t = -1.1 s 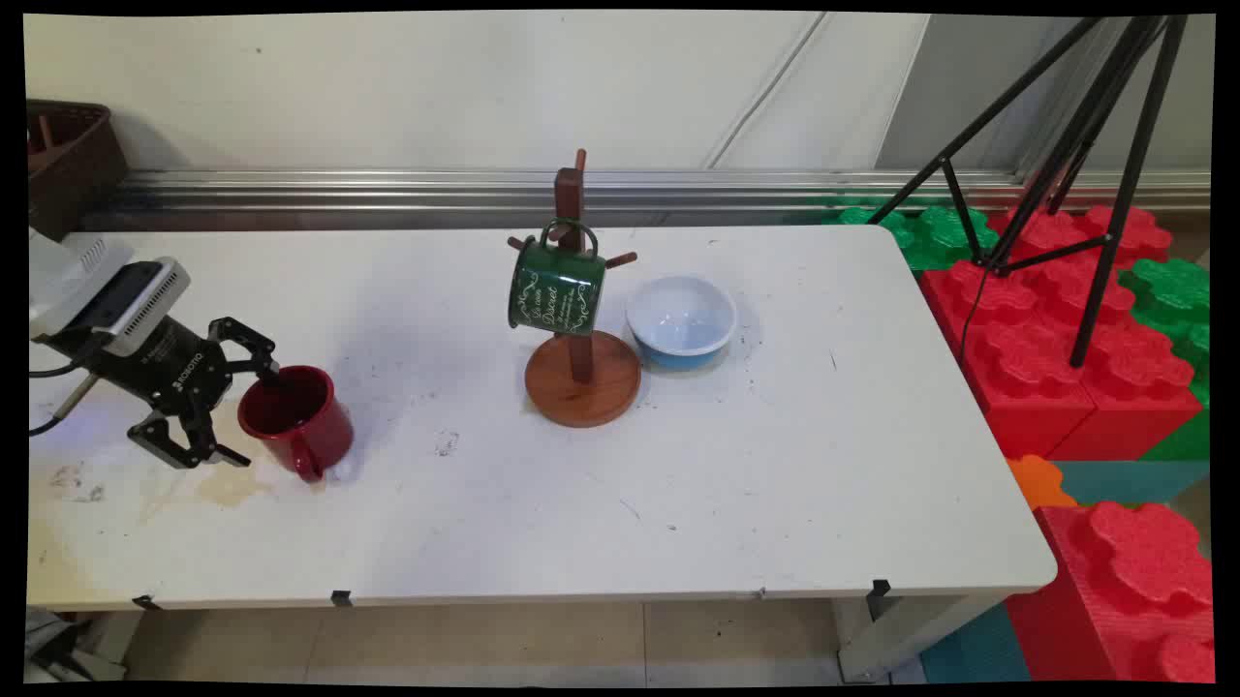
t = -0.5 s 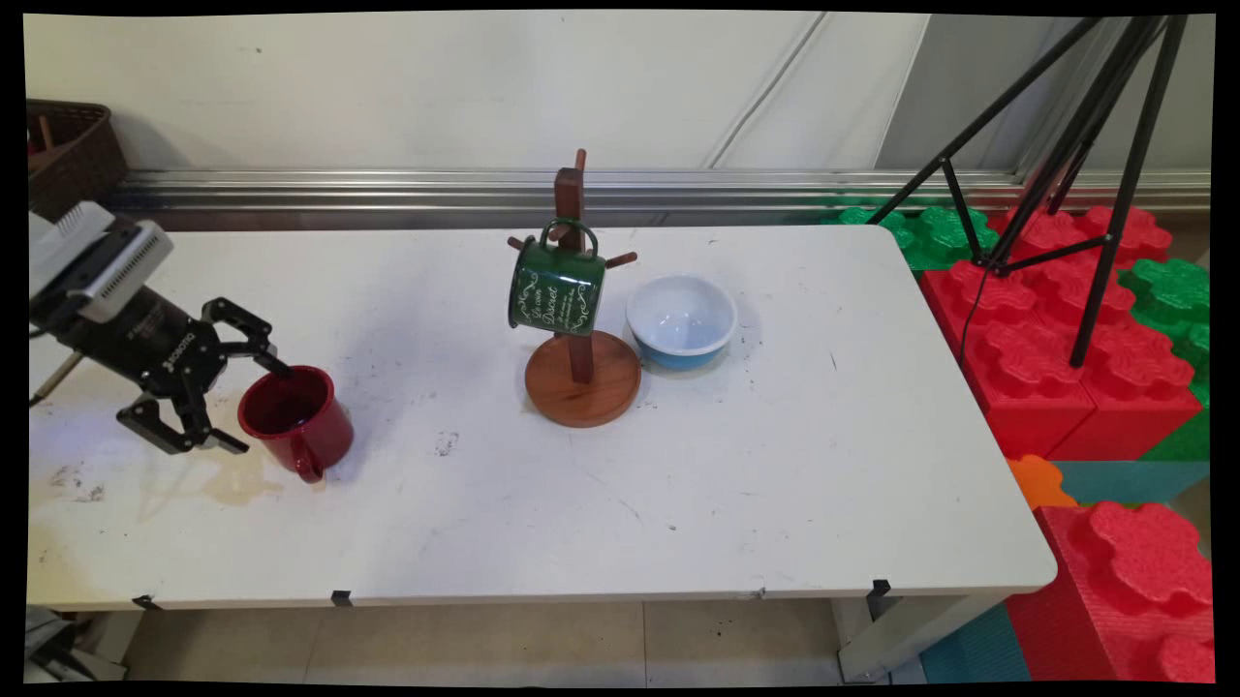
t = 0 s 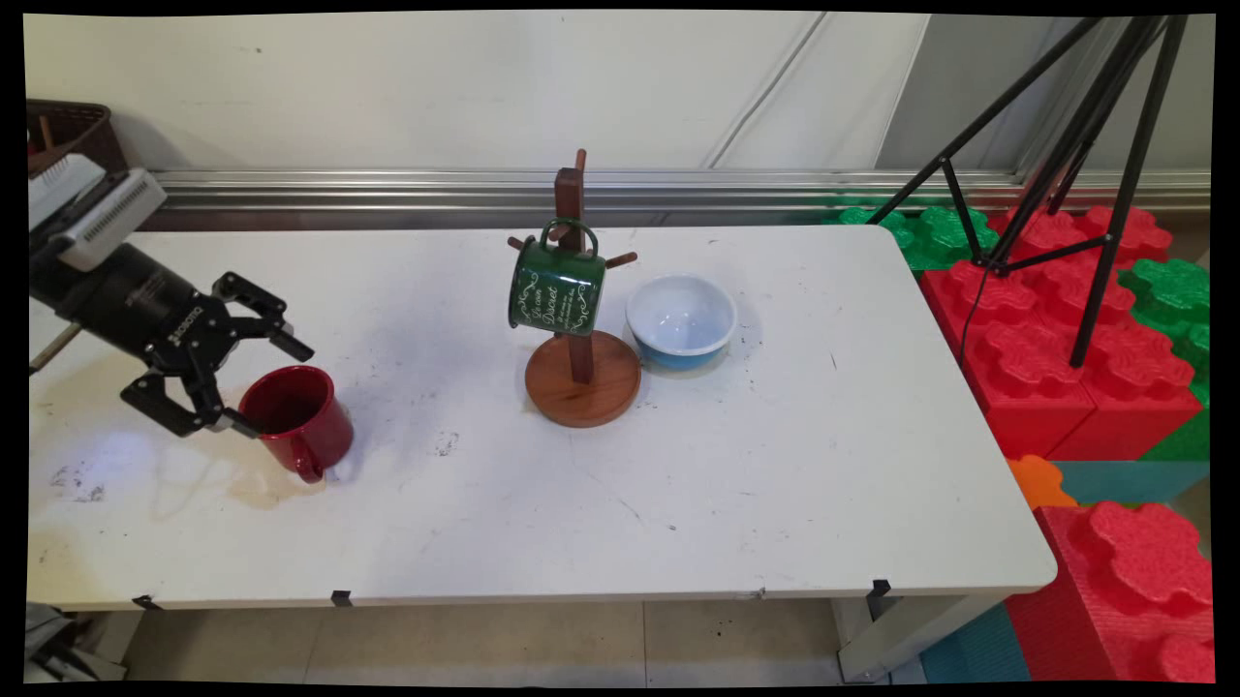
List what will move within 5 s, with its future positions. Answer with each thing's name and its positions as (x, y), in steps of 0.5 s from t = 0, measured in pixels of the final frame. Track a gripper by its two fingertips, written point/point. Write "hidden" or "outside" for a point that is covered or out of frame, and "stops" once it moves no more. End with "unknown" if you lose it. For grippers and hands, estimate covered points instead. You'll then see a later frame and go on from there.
black robot gripper: (312, 356)/(263, 434) (343, 337)/(295, 416) (394, 310)/(355, 385) (444, 286)/(413, 356) (484, 277)/(460, 342) (514, 279)/(495, 338) (524, 280)/(511, 335) (535, 281)/(528, 332) (542, 284)/(541, 327) (549, 302)/(553, 314) (541, 304)/(544, 316)

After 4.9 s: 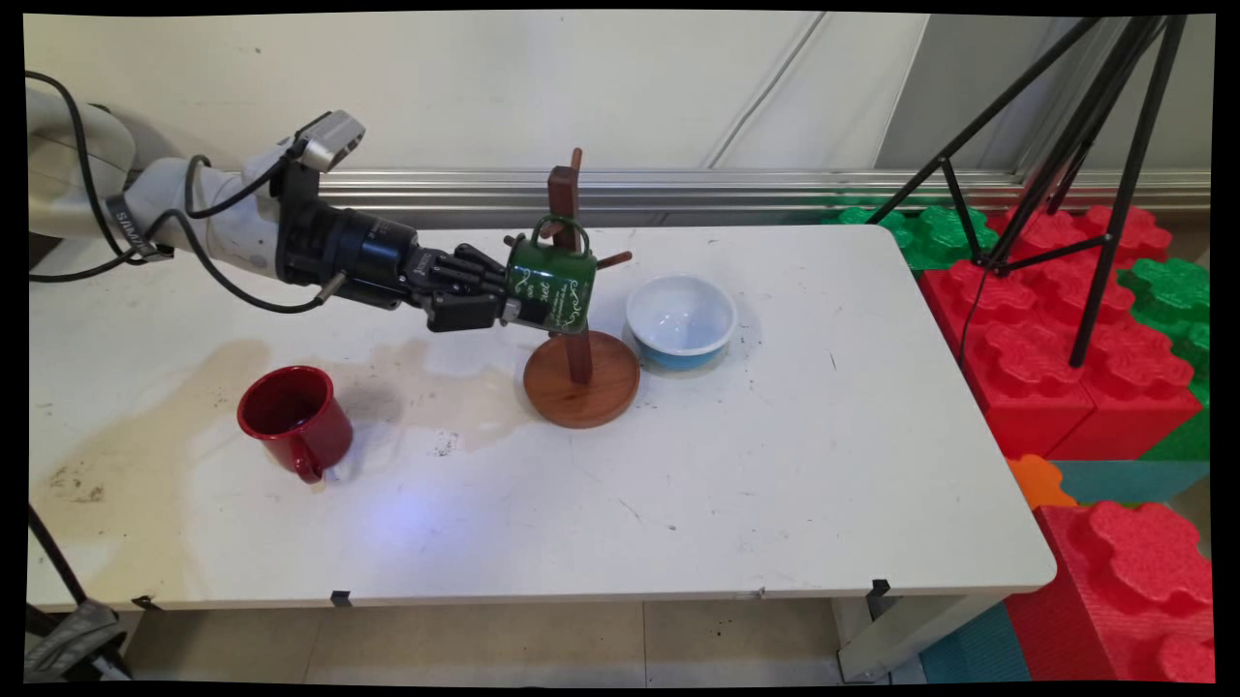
green mug with white lettering: (550, 283) (539, 295) (525, 309) (486, 335) (426, 359) (383, 341) (353, 318) (336, 300) (328, 284) stops
black robot gripper: (542, 302)/(546, 314) (528, 315)/(531, 328) (511, 331)/(512, 344) (470, 356)/(467, 372) (408, 381)/(401, 398) (363, 365)/(356, 381) (336, 339)/(329, 354) (321, 317)/(314, 330) (314, 302)/(308, 313) stops

